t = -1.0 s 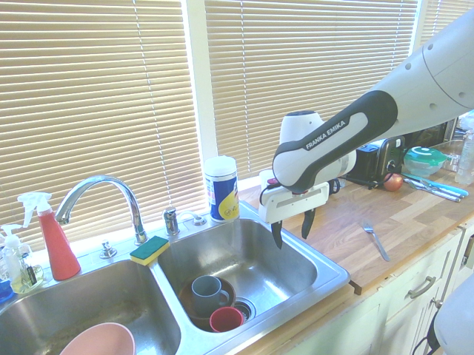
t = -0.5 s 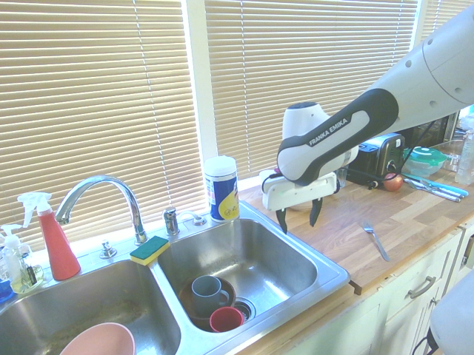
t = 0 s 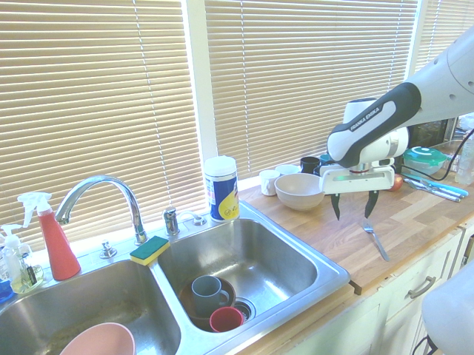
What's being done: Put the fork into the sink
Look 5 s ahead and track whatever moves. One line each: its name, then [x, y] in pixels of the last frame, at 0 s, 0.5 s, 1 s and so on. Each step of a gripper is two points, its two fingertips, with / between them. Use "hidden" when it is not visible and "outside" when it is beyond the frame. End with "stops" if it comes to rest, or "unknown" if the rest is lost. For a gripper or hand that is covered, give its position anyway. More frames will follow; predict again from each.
silver fork: [376, 240] [376, 240] [375, 240] [371, 241] [368, 242] [363, 231] [304, 189] [253, 234] [254, 272] [254, 294] [253, 297]
robot gripper: [338, 220]/[366, 218] [350, 233]/[376, 231] [355, 237]/[376, 236] [360, 239]/[372, 238] [363, 240]/[369, 239] [362, 230]/[365, 230] [301, 187]/[304, 186] [251, 233]/[254, 232] [251, 270]/[254, 269] [255, 296]/[257, 296] [251, 296]/[259, 293]

